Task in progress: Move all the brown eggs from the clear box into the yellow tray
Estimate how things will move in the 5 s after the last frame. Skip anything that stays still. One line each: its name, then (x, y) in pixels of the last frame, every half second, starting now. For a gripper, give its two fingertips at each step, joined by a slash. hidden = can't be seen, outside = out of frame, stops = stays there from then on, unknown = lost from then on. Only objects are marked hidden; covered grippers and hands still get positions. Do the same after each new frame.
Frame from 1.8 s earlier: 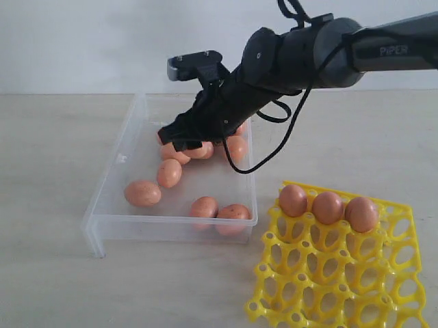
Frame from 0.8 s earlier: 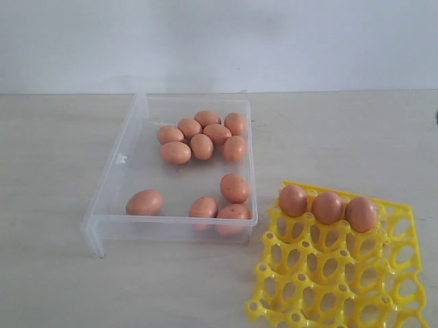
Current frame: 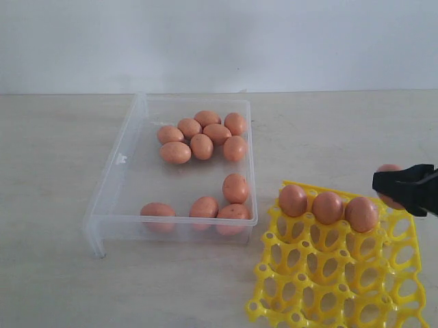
brown egg: (391, 187) (407, 200) (404, 200) (402, 201) (399, 201) (397, 203) (394, 205) (393, 206) (394, 215) (395, 221) (396, 221)
robot's right gripper: (380, 173)/(404, 172) (395, 193)/(422, 191) (388, 198)/(413, 195) (387, 201)/(412, 198) (388, 196)/(413, 192) (378, 206)/(401, 202) (380, 201)/(405, 197) (380, 201)/(404, 198) (376, 202)/(408, 197) (393, 121)/(402, 121) (271, 105)/(272, 105)

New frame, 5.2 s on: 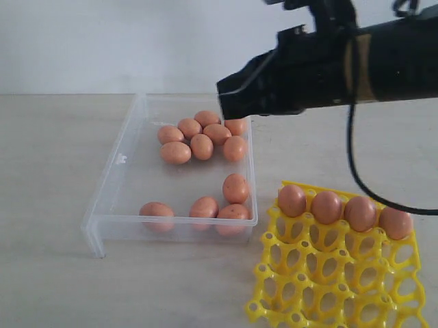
brown egg: (157, 217) (157, 217) (157, 217) (157, 217) (157, 217) (168, 210) (174, 210) (180, 209) hidden hidden (218, 191)
robot's right gripper: (216, 89)/(217, 89) (360, 102)/(360, 102) (242, 151)/(243, 151) (168, 162)/(195, 152) (145, 199)/(168, 178) (152, 214)/(172, 191) (158, 200)/(170, 183) (165, 200)/(176, 183) (174, 218)/(188, 196) (171, 212)/(188, 193) (154, 165)/(177, 156)

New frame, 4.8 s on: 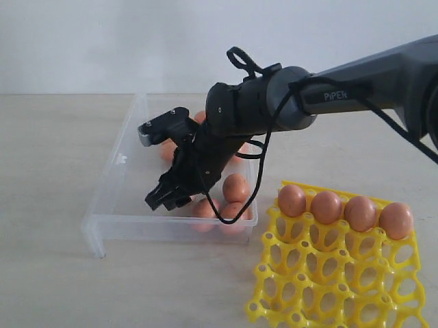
brown egg: (180, 193) (274, 187) (339, 185) (297, 201) (289, 213) (287, 221) (287, 222) (288, 224) (287, 226) stops
robot's right gripper: (168, 204)/(187, 190) (236, 129)/(265, 119) (326, 189)/(358, 178) (277, 215)/(302, 197) (269, 210)/(294, 192) (269, 220)/(293, 202) (270, 224)/(294, 207) (270, 227)/(295, 210) (270, 227)/(295, 210) (265, 230)/(300, 206) (262, 205)/(300, 182)

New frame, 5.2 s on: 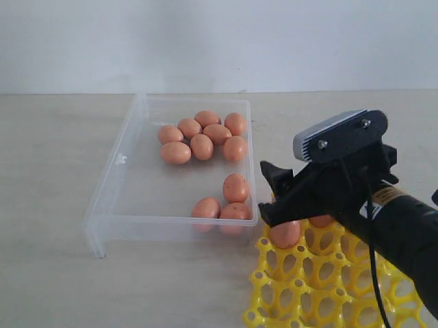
brown egg: (170, 135) (170, 135) hidden hidden hidden (170, 135) hidden hidden (170, 141) (177, 150) (197, 163)
robot's right gripper: (264, 166)/(306, 145) (254, 159)/(254, 158) (208, 203)/(209, 203) (154, 149)/(175, 130) (169, 156)/(186, 135) (167, 155)/(177, 132) (163, 165)/(172, 142) (179, 169)/(188, 146) (178, 163)/(192, 146) (159, 134)/(183, 129) (309, 101)/(342, 99)

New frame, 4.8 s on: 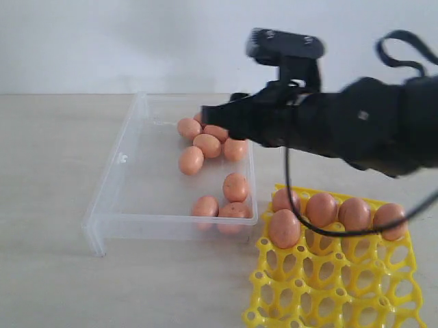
brown egg: (390, 221) hidden hidden hidden hidden hidden hidden hidden (384, 232) stops
brown egg: (284, 228) (284, 228) (284, 228) (284, 228) (281, 229) (276, 230) (274, 232) stops
brown egg: hidden hidden (332, 227) (325, 224) (315, 224) (308, 229) (308, 233) (309, 239) stops
brown egg: (191, 160) (205, 167) (217, 174) (217, 174) (217, 174) (217, 174) (217, 174) (216, 174) (216, 174) hidden hidden
yellow egg tray: (335, 265) (335, 265) (335, 265) (335, 265) (332, 266) (328, 267) (326, 268) (323, 268) stops
robot's right gripper: (216, 115)/(244, 116) (345, 211)/(377, 204) (312, 233)/(340, 221) (303, 226)/(331, 213) (301, 232)/(328, 219) (291, 243)/(318, 227) (290, 244)/(318, 227) (283, 244)/(325, 220) (312, 101)/(323, 97) outside (211, 174)/(211, 174)

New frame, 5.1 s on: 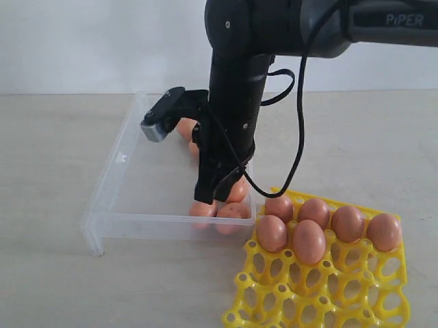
brown egg: hidden (218, 174) (212, 175) (206, 176) (207, 177) (207, 178) (201, 181) (280, 160) (371, 136) (430, 120) (399, 127)
robot's right gripper: (218, 194)/(218, 193) (182, 171)/(181, 136) (219, 184)/(221, 155) (216, 187)/(217, 165) (210, 188)/(211, 157) (208, 195)/(210, 165) (207, 196)/(209, 174) (165, 178)/(182, 165) (171, 151)/(199, 154) outside (371, 141)/(409, 113)

